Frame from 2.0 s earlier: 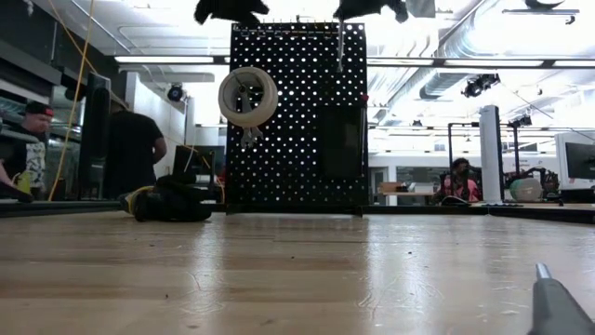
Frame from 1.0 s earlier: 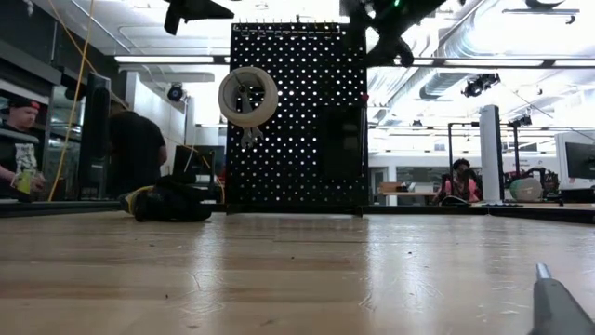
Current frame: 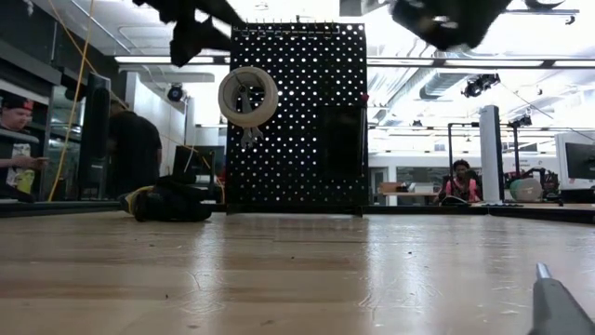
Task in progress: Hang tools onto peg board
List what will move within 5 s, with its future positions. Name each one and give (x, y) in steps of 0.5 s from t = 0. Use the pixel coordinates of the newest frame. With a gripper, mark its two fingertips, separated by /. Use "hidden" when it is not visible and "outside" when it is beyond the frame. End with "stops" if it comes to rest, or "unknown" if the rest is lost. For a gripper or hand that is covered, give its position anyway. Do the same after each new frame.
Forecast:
black screwdriver with red cap: (561, 307) (561, 307) (561, 307) (500, 287) (425, 262) (350, 237) (336, 230) (343, 230) (342, 229) (333, 227) (324, 225)
robot's left gripper: (242, 35)/(246, 15) outside outside outside outside outside outside outside outside outside outside
robot's right gripper: outside/(493, 33) outside/(467, 171) outside/(484, 328) outside (396, 162)/(396, 162) (336, 59)/(336, 59) (252, 172)/(263, 179) (289, 263)/(297, 254) (336, 268)/(337, 267) (314, 109)/(315, 110) (322, 20)/(322, 20)

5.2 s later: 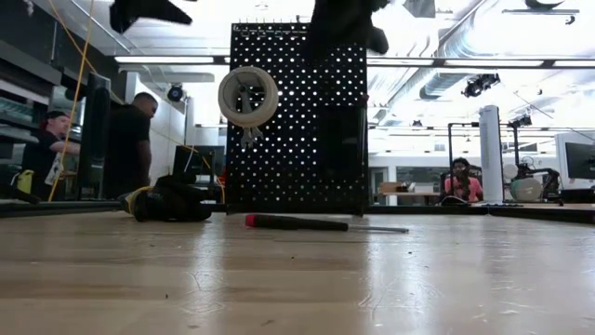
black screwdriver with red cap: (321, 224) (331, 222) (338, 222) (340, 221) (329, 109) (337, 33) (344, 78) (337, 130) stops
robot's left gripper: outside (218, 24)/(224, 1) (228, 2)/outside outside outside outside stops
robot's right gripper: (311, 53)/(311, 54) (281, 196)/(297, 196) (324, 260)/(327, 254) (342, 231)/(342, 230) (329, 117)/(330, 117) (331, 24)/(333, 25) (345, 64)/(347, 65) (334, 57)/(350, 62) (392, 50)/(405, 70) outside outside

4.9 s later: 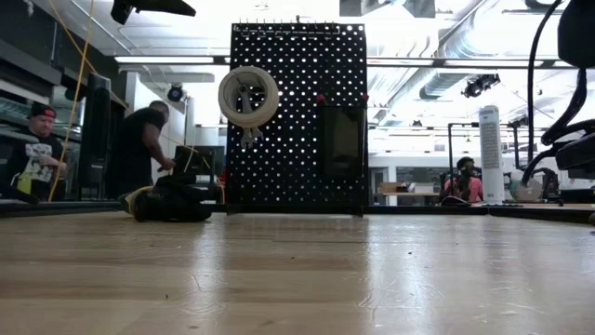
robot's right gripper: outside outside (399, 37)/(401, 39) outside outside outside outside outside outside outside outside

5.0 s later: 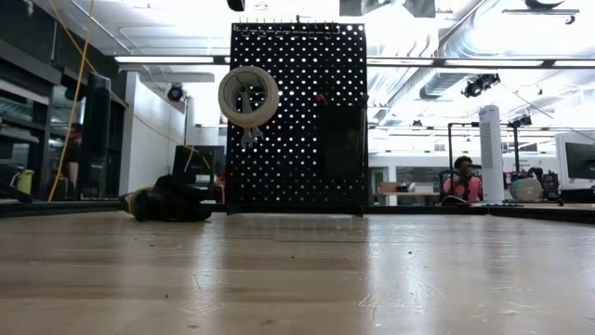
black flashlight: hidden hidden hidden hidden hidden (338, 73) (343, 83) (350, 101) (354, 112) stops
robot's left gripper: outside outside outside outside outside outside outside outside outside outside (184, 11)/(184, 11)
robot's right gripper: outside outside outside outside (337, 14)/(339, 16) (335, 62)/(337, 63) (327, 83)/(337, 86) (336, 75)/(348, 78) (348, 43)/(359, 48) outside outside

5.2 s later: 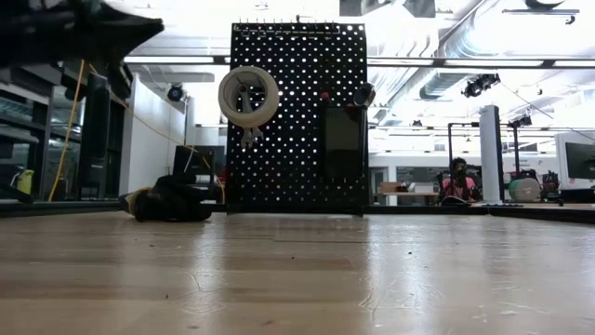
robot's left gripper: (167, 8)/(167, 8) (134, 11)/(134, 11) (141, 16)/(141, 16) (141, 19)/(141, 19) (141, 20)/(141, 20) (137, 17)/(137, 17) (122, 28)/(122, 28) (131, 41)/(131, 41) stops
robot's right gripper: outside outside outside (437, 44)/(437, 44) (445, 126)/(445, 126) (470, 197)/(470, 197) (462, 96)/(462, 96) (465, 69)/(465, 69) (464, 80)/(464, 80) stops

